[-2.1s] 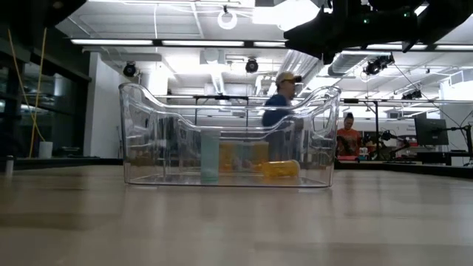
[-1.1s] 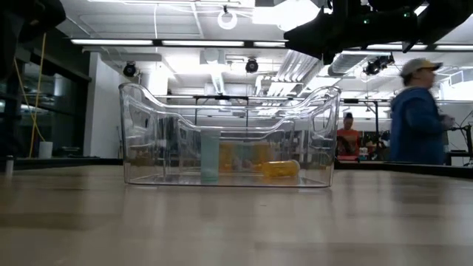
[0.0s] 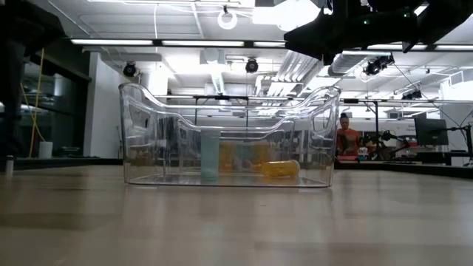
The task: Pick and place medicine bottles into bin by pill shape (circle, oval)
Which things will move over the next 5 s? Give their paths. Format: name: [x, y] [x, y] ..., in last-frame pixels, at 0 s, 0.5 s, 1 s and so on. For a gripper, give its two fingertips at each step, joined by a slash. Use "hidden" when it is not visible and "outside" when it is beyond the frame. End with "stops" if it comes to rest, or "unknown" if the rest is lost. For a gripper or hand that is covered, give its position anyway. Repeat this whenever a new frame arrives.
orange pill bottle: hidden hidden hidden hidden [125, 13] [171, 18] [195, 41] [205, 75] [214, 109] [221, 140] [219, 144]
robot's left gripper: [40, 112]/outside [27, 147]/outside [33, 132]/outside [29, 111]/outside outside [177, 8]/outside [191, 31]/[192, 23] [190, 49]/[195, 41] [204, 97]/[216, 96] [207, 123]/[219, 124] [206, 126]/[216, 129]

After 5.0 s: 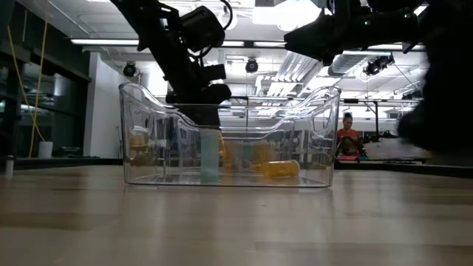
orange pill bottle: [219, 144] [227, 159] stops
robot's left gripper: [206, 126]/[216, 129] [205, 125]/[216, 129] [203, 69]/[214, 67] [172, 25]/[173, 11] [165, 21]/[165, 7] [165, 23]/[166, 9] [166, 24]/[166, 11] stops
robot's right gripper: [283, 40]/[284, 47] [283, 40]/[284, 47] [283, 41]/[284, 48] [283, 41]/[284, 48] [283, 38]/[284, 45] [283, 19]/[282, 30] outside outside outside outside outside

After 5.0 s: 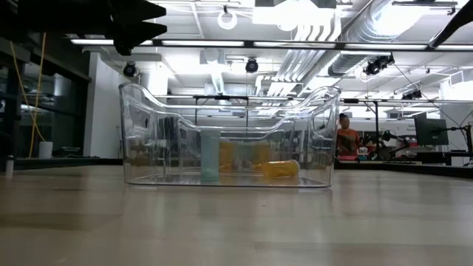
light teal pill bottle: hidden hidden hidden hidden hidden [246, 62] [242, 97] [241, 115] [242, 159] [242, 169] [242, 169]
robot's left gripper: [166, 27]/[166, 14] [166, 27]/[166, 14] [166, 27]/[166, 14] [167, 19]/[163, 4] [167, 17]/[162, 1] [167, 17]/[162, 1] [167, 20]/[164, 4] stops
robot's right gripper: outside outside [396, 29]/[390, 40] outside [236, 8]/[236, 13] [252, 46]/[252, 51] [255, 81]/[255, 86] [253, 111]/[254, 115] [247, 104]/[248, 112] [248, 51]/[251, 57] [280, 36]/[283, 46]

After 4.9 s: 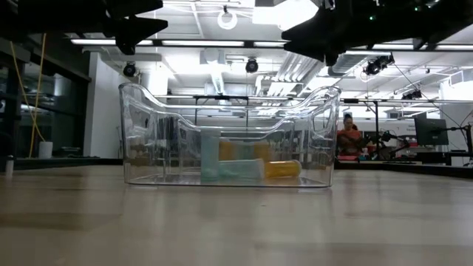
robot's left gripper: [167, 23]/[164, 7] [167, 23]/[164, 8] [171, 21]/[167, 2] [139, 3]/outside [63, 10]/outside outside outside outside [2, 30]/outside outside [174, 10]/[171, 4]
robot's right gripper: [280, 38]/[283, 47] [277, 28]/[280, 37] [277, 29]/[280, 38] [277, 30]/[280, 39] [278, 35]/[280, 43] [278, 36]/[280, 45] stops

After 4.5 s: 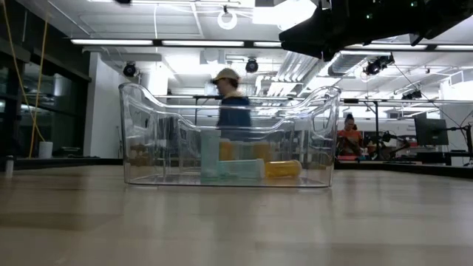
light teal pill bottle: hidden hidden [186, 12] [212, 62] [239, 112] [231, 149] [220, 169] stops
robot's left gripper: outside [174, 10]/[171, 4] [177, 17]/[174, 11] [223, 56]/[222, 52] [242, 104]/[243, 104] [238, 109]/[238, 110] [229, 96]/[231, 98] [206, 47]/[207, 44] [156, 23]/[154, 17] outside outside

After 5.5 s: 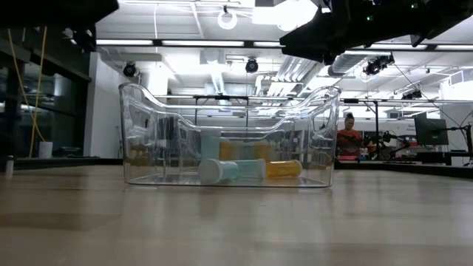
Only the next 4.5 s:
robot's left gripper: [119, 6]/[118, 5] [118, 37]/[118, 37] [119, 54]/[119, 54] stops
robot's right gripper: [279, 43]/[281, 51] [279, 43]/[281, 51] [280, 51]/[285, 58] [319, 72]/[319, 72] [352, 64]/[352, 64] [367, 62]/[367, 62] [367, 74]/[367, 74] [366, 77]/[366, 77] [366, 76]/[366, 76] [369, 62]/[369, 62]

